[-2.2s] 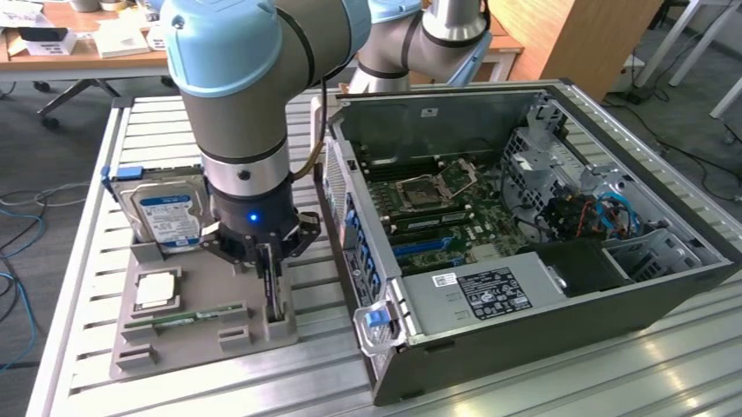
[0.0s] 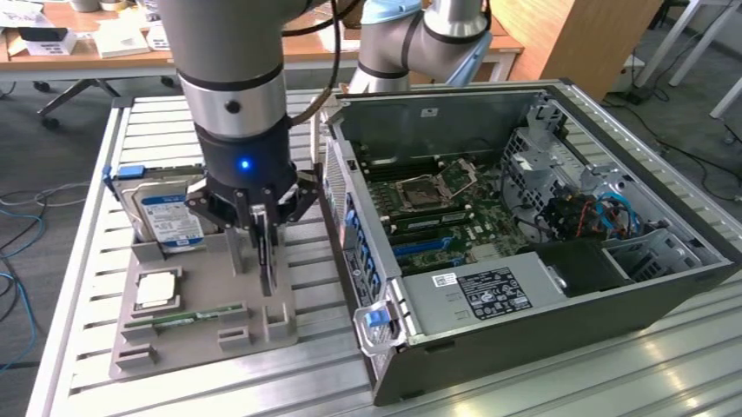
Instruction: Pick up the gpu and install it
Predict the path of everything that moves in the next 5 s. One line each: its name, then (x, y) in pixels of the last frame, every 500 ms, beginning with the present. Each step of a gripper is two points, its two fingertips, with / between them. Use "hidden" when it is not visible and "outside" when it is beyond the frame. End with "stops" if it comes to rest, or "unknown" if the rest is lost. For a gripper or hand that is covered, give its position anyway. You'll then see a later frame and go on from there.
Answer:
graphics card: (263, 243) (262, 234) (260, 220) (259, 206) (257, 191) (255, 176) (253, 165) (253, 163) (255, 163) (266, 162) (276, 161)
gripper: (275, 240)/(260, 242) (273, 229)/(258, 231) (272, 216)/(256, 218) (270, 202)/(253, 204) (268, 186)/(250, 188) (265, 170)/(247, 171) (264, 156)/(245, 158) (263, 156)/(245, 158) (263, 156)/(245, 158) (266, 156)/(247, 158) (274, 155)/(256, 157)

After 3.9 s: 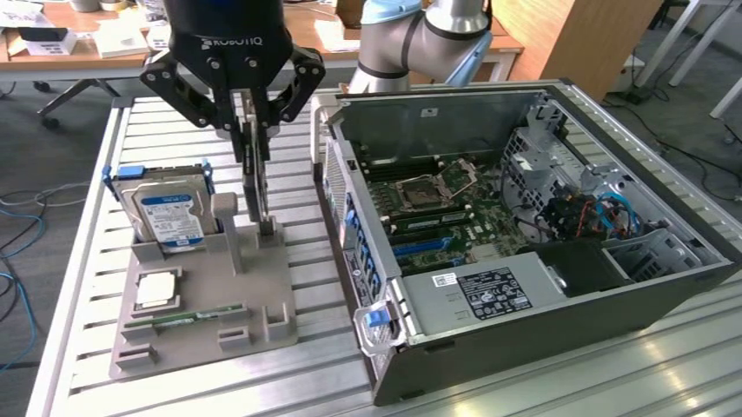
graphics card: (253, 163) (263, 162) (274, 161) (285, 160) (296, 159) (315, 157) (336, 154) (358, 152) (379, 149) (400, 146) (421, 144)
gripper: (263, 156)/(245, 158) (265, 156)/(246, 158) (272, 155)/(253, 157) (286, 154)/(268, 155) (304, 152)/(286, 153) (323, 150)/(306, 151) (344, 147)/(327, 149) (365, 145)/(348, 146) (385, 143)/(369, 144) (406, 140)/(390, 142) (426, 138)/(411, 140)

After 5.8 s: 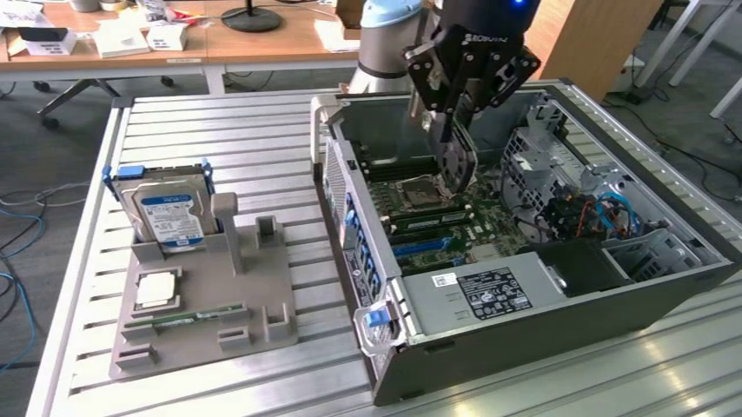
graphics card: (451, 140) (468, 138) (487, 136) (508, 133) (532, 129) (547, 127) (559, 125) (567, 124) (571, 123) stops
gripper: (456, 135)/(442, 136) (475, 133)/(461, 134) (492, 131)/(479, 132) (513, 129)/(500, 130) (542, 126)/(529, 127) (557, 124)/(545, 125) (569, 123)/(557, 124) (577, 122)/(565, 123) (583, 121)/(571, 122) stops

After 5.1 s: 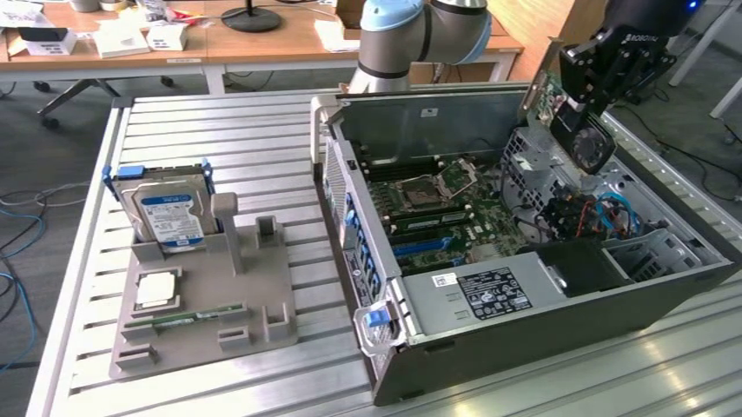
graphics card: (574, 123) (573, 122) (572, 122) (571, 122) (569, 122) (568, 122) (566, 122) (563, 123) (561, 123) stops

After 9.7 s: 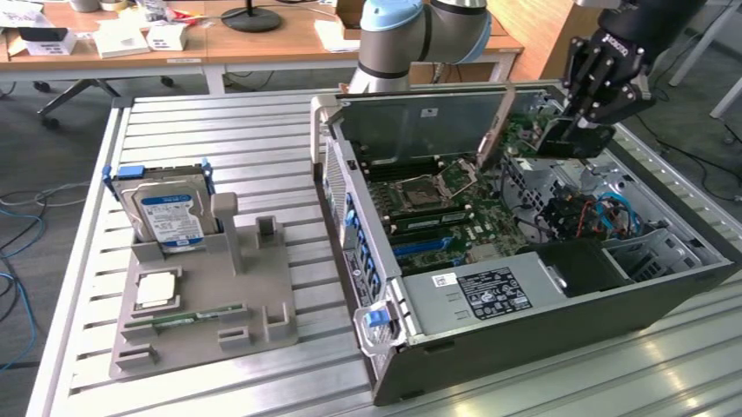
graphics card: (548, 131) (548, 132) (548, 132) (548, 132) (545, 132) (541, 133) (541, 133) (541, 133) (539, 133) (534, 132) (528, 130)
gripper: (564, 128)/(570, 136) (563, 128)/(571, 137) (563, 128)/(571, 137) (562, 129)/(570, 137) (559, 129)/(567, 137) (556, 129)/(564, 137) (556, 129)/(564, 137) (556, 129)/(564, 137) (555, 128)/(562, 137) (549, 126)/(556, 135) (543, 124)/(550, 133)

